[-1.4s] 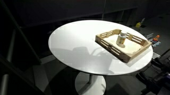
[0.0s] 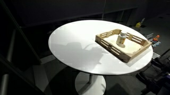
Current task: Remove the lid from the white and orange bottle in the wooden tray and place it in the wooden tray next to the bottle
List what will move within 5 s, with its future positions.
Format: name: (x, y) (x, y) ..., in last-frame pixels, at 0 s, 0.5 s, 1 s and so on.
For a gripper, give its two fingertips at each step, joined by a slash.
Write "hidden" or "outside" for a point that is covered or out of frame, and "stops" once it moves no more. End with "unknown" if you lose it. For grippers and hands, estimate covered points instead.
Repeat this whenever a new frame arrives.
gripper: outside (156, 7)/(147, 14) (148, 12)/(136, 17) (146, 15)/(133, 19) (141, 17)/(129, 20) (137, 25)/(125, 27) (134, 30)/(123, 32) (131, 30)/(120, 32) (130, 31)/(119, 33) (127, 32)/(119, 34) (126, 32)/(119, 34)

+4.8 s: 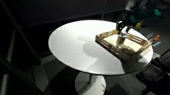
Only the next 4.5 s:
white bottle lid: (124, 33) (123, 32) (123, 31) (123, 30) (124, 34) (126, 38) (127, 41) (127, 42) (127, 44) (125, 46)
gripper: (126, 33)/(119, 34) (125, 32)/(119, 34) (124, 32)/(119, 33) (124, 29)/(119, 30) (122, 30)/(117, 31) (124, 36)/(119, 38) (130, 41)/(125, 43) (129, 41)/(125, 43) (127, 42)/(122, 44) (132, 37)/(122, 40)

